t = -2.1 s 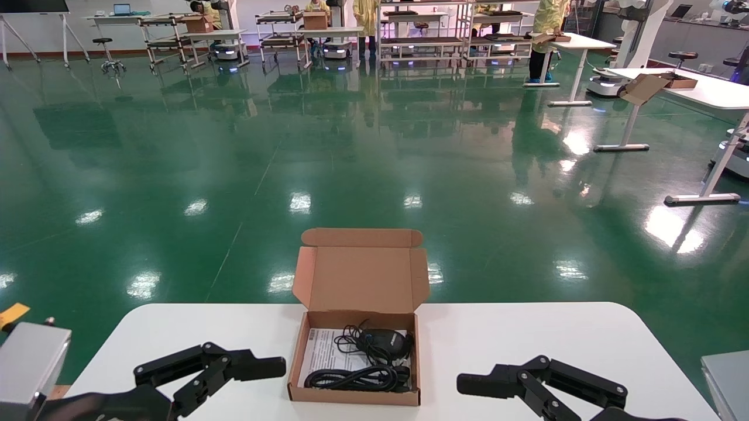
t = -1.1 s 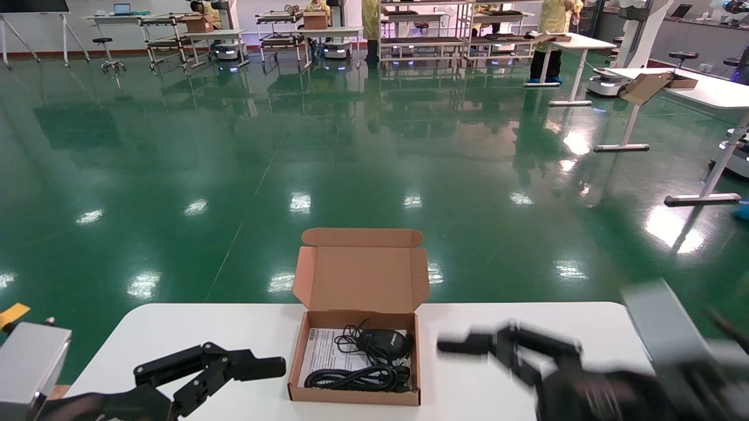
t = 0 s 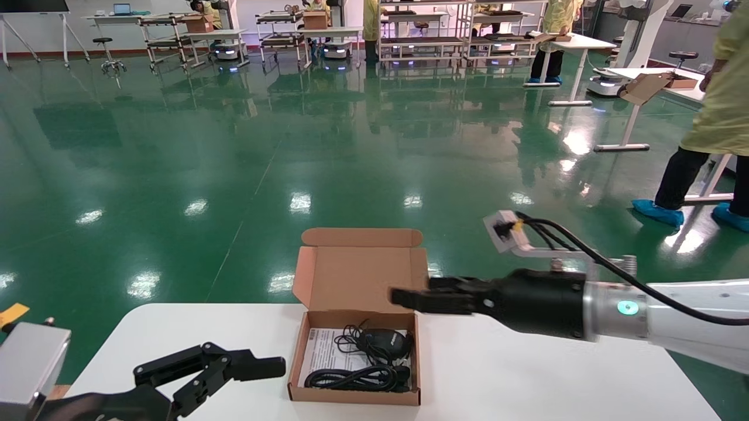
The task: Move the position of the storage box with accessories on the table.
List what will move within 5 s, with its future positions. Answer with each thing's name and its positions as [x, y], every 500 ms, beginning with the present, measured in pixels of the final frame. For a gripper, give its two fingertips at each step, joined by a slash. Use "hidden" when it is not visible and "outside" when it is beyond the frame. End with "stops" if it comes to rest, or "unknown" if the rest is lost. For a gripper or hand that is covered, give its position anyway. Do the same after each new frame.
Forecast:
robot's right gripper: [417, 308]/[444, 295] [445, 310]/[477, 309] [433, 320]/[470, 320] [416, 334]/[453, 331] [411, 343]/[448, 340] [412, 374]/[450, 371] [410, 386]/[448, 382] [409, 375]/[446, 371] [414, 370]/[451, 365] [411, 368]/[444, 364] [416, 368]/[436, 365]

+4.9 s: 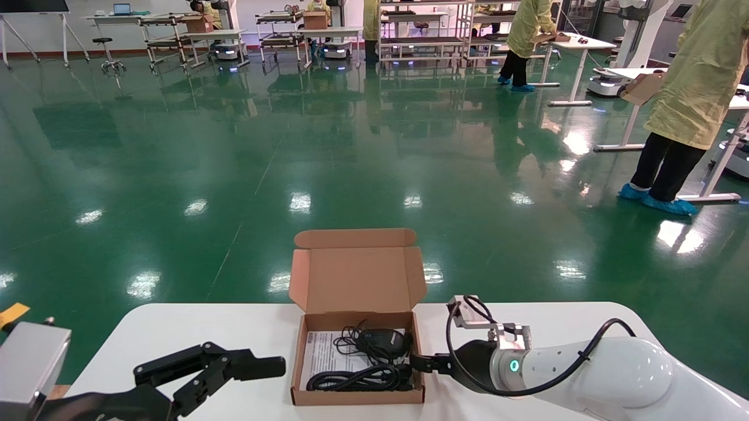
open cardboard box with accessories: [358, 320] [353, 330] [353, 324] [365, 262] [413, 201] [507, 195] [578, 228] [603, 260] [628, 292] [598, 295] [600, 296]
robot's right gripper: [414, 367]/[437, 364] [424, 369]/[433, 368] [429, 352]/[431, 352] [437, 298]/[439, 298] [495, 240]/[497, 240] [580, 234]/[582, 234] [656, 266]/[659, 265] [711, 313]/[714, 313] [715, 336]/[718, 337] [688, 340]/[691, 340] [687, 342]/[691, 342]

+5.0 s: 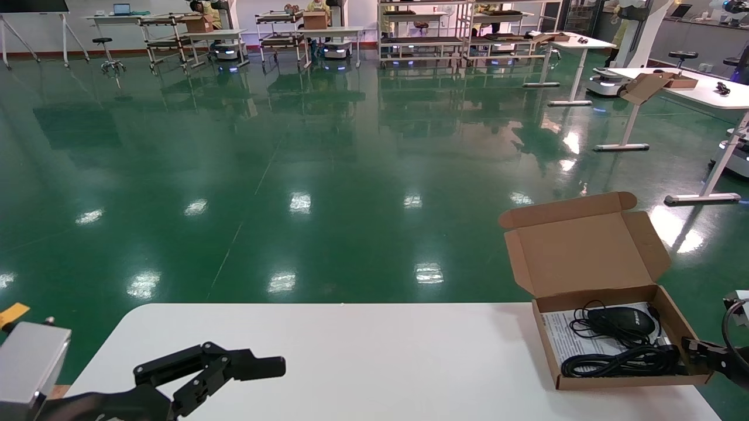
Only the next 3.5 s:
open cardboard box with accessories: [600, 296] [605, 316] stops
robot's right gripper: [687, 342]/[691, 342] [684, 346]/[695, 347] [667, 321]/[699, 321] [617, 271]/[657, 273] [575, 219]/[609, 226] [556, 226]/[588, 230] [516, 248]/[543, 240] [488, 296]/[509, 266]

